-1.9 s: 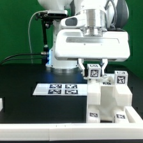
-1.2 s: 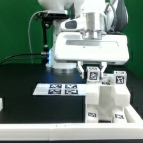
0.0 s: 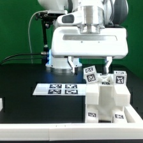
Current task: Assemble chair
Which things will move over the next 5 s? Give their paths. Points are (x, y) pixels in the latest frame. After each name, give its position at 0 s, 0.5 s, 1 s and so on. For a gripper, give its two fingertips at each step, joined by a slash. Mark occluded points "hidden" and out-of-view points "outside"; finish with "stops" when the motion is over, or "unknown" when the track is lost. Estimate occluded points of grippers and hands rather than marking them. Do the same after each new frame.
white cube-shaped chair nut: (90, 75) (92, 75) (93, 75) (93, 75) (91, 75) (90, 75) (92, 74) (93, 75) (94, 75) (95, 75) (96, 75)
white chair assembly: (107, 98) (107, 98) (107, 98) (107, 98) (107, 98) (107, 98) (110, 99) stops
gripper: (78, 75)/(102, 75) (85, 71)/(110, 69) (84, 71)/(109, 69) (77, 74)/(102, 72) (85, 74)/(97, 74) (86, 74)/(96, 75) (92, 73)/(98, 76) (91, 74)/(103, 77) (84, 74)/(109, 74) (84, 75)/(109, 73) (91, 75)/(102, 74)

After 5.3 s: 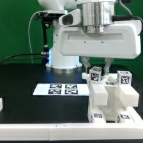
gripper: (92, 74)/(102, 75) (94, 73)/(101, 75) (90, 73)/(105, 77) (84, 75)/(109, 76) (83, 77)/(108, 75) (90, 76)/(102, 76) (91, 75)/(101, 76) (92, 75)/(97, 77) (85, 75)/(107, 77) (82, 77)/(108, 75) (89, 76)/(102, 76)

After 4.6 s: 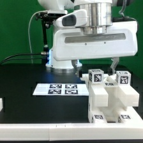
gripper: (82, 77)/(108, 75) (90, 76)/(101, 76) (91, 74)/(99, 76) (91, 75)/(95, 77) (84, 76)/(106, 77) (85, 77)/(111, 77) (94, 77)/(104, 78) (96, 76)/(102, 78) (97, 77)/(100, 79) (91, 78)/(109, 82) (88, 79)/(112, 81)

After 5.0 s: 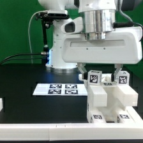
gripper: (88, 79)/(112, 81) (90, 79)/(106, 79) (93, 79)/(102, 80) (95, 79)/(98, 81) (95, 78)/(100, 82) (89, 78)/(109, 81) (85, 79)/(109, 80) (92, 79)/(102, 80) (94, 78)/(99, 80) (97, 78)/(97, 81) (99, 77)/(100, 82)

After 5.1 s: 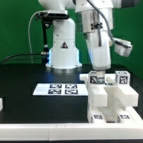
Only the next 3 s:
gripper: (98, 77)/(101, 82) (89, 77)/(106, 81) (89, 79)/(104, 80) (91, 78)/(100, 80) (92, 78)/(95, 80) (94, 77)/(94, 80) (94, 77)/(94, 82)

